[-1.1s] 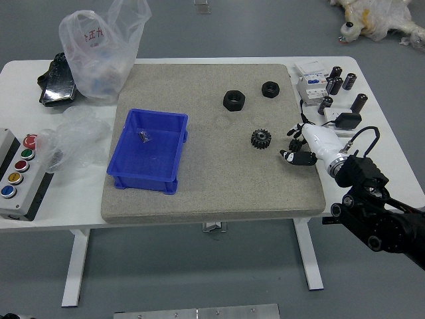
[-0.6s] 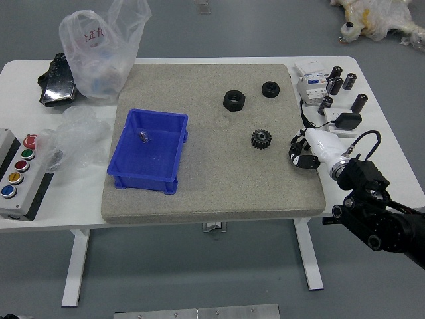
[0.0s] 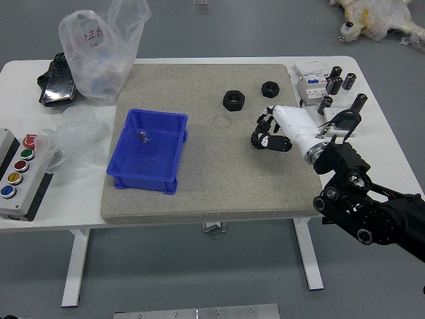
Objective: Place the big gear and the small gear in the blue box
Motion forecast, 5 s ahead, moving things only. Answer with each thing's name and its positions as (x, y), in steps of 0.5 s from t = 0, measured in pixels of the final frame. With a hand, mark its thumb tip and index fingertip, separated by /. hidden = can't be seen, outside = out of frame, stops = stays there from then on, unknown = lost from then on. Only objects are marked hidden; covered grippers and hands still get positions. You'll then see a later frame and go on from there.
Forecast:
small black gear: (263, 128) (141, 147) (146, 158) (158, 162) (167, 171) (167, 171) (167, 171) (167, 171) (167, 171) hidden (165, 169)
big black gear: (261, 139) (261, 139) (261, 139) (261, 139) (261, 139) (261, 139) (261, 139) (255, 137) (215, 130) (152, 147) (146, 154)
white and black robot hand: (259, 136)/(258, 122) (142, 159)/(133, 140) (147, 169)/(139, 152) (177, 149)/(173, 129) (218, 116)/(220, 91) (230, 142)/(246, 106) (242, 147)/(260, 115) (252, 149)/(255, 126) (215, 144)/(214, 118) (155, 163)/(145, 133) (161, 157)/(150, 126)

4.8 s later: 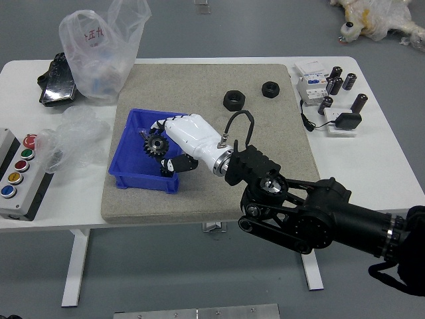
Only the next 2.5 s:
big black gear: (156, 146) (132, 167) stops
white and black robot hand: (161, 161)/(150, 132) (159, 150)/(150, 118) (216, 104)/(217, 74) (290, 105)/(277, 84) (347, 101)/(326, 79) (367, 93)/(346, 62)

